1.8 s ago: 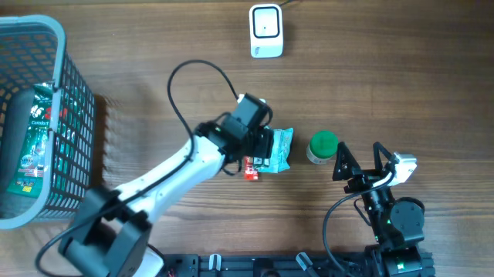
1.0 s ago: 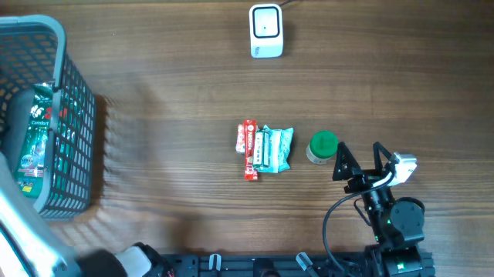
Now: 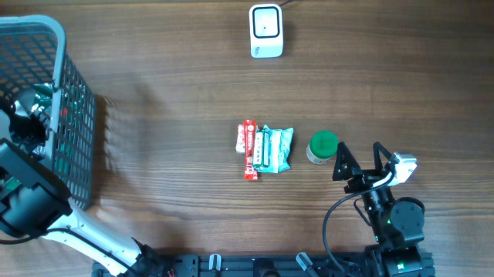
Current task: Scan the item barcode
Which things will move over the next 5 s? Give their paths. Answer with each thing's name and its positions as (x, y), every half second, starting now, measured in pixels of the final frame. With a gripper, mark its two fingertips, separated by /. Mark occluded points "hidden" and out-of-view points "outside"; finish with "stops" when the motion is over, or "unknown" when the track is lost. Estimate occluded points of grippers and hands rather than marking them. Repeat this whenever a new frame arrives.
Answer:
green 3M glove packet: (42, 141) (42, 141) (42, 141) (42, 141) (41, 139) (25, 127) (28, 93) (119, 79) (202, 111) (213, 121) (227, 122)
robot's left gripper: (45, 154)/(71, 129) (35, 146)/(65, 121) (25, 137)/(59, 115) (49, 154)/(82, 136) (62, 145)/(63, 145) (27, 112)/(27, 112) outside (145, 74)/(145, 74) (216, 128)/(216, 128) (214, 125)/(214, 125) (227, 105)/(227, 104)

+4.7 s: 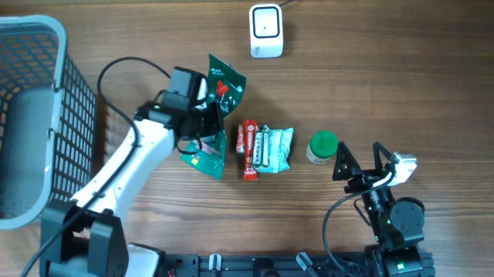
green 3M glove packet: (215, 117) (235, 125) (255, 132) (275, 140) (259, 139) (261, 141) (266, 142) stops
red Nescafe stick: (250, 150) (250, 150) (250, 150) (250, 150) (241, 152) (236, 153) stops
robot's left gripper: (221, 122)/(221, 122) (237, 112)/(237, 111) (249, 122)/(249, 122) (274, 146)/(274, 146) (251, 136)/(252, 134) (230, 134)/(238, 126) (199, 90)/(223, 79) (149, 94)/(183, 79) stops

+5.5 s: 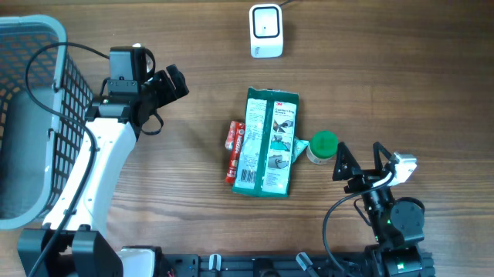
jar with green lid: (322, 147) (322, 147) (322, 147) (322, 147) (322, 147) (322, 147) (322, 147) (322, 147) (322, 147) (321, 150) (317, 159)
robot's right gripper: (341, 144)/(374, 143) (341, 144)/(374, 143) (341, 144)/(374, 143) (341, 144)/(374, 143) (341, 144)/(374, 143) (333, 149)/(363, 147) (351, 146)/(391, 142) (345, 118)/(382, 121) (330, 133)/(369, 140) (299, 145)/(335, 144) (303, 150)/(339, 148)

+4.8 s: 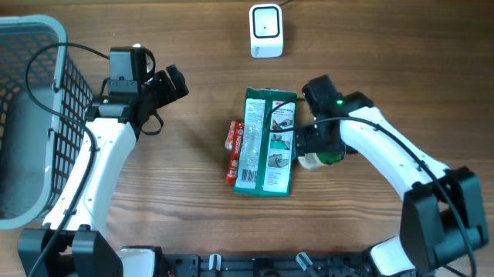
jar with green lid: (320, 155) (313, 164) (310, 167) (310, 167) (310, 167) (311, 166) (316, 161) (325, 152) stops
robot's right gripper: (302, 149)/(338, 147) (302, 147)/(340, 145) (291, 157)/(329, 156) (292, 165)/(329, 170) (291, 166)/(325, 171) (299, 168)/(322, 171) (308, 164)/(341, 153) (311, 142)/(350, 140) (303, 149)/(340, 149) (305, 156)/(340, 156) (307, 154)/(339, 154)

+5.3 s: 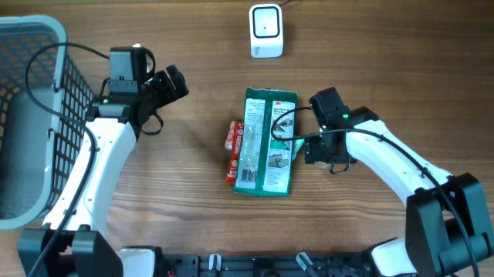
jar with green lid: (325, 152) (326, 139) (307, 131) (287, 141) (276, 145) (272, 142) (314, 110) (303, 68) (281, 38) (260, 8) (266, 2)
robot's right gripper: (311, 156)/(337, 155) (313, 149)/(337, 147) (296, 128)/(321, 127) (277, 138)/(295, 160) (263, 132)/(278, 158) (261, 128)/(276, 154) (303, 101)/(325, 116) (290, 67)/(316, 67) (256, 20)/(278, 18) (250, 7)/(270, 5) outside

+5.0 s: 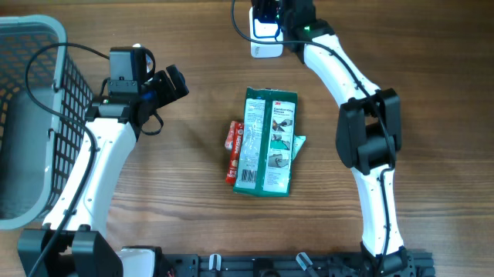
jar with green lid: (266, 2) (266, 3) (266, 4) (266, 7) hidden hidden (425, 107) (429, 126) stops
robot's right gripper: outside (255, 1)/(275, 3) (255, 2)/(276, 5) (256, 8)/(276, 11) outside (388, 12)/(414, 24) (413, 103)/(434, 116) (414, 123)/(438, 140) (423, 97)/(453, 117) (327, 87)/(353, 94) (279, 140)/(296, 140)

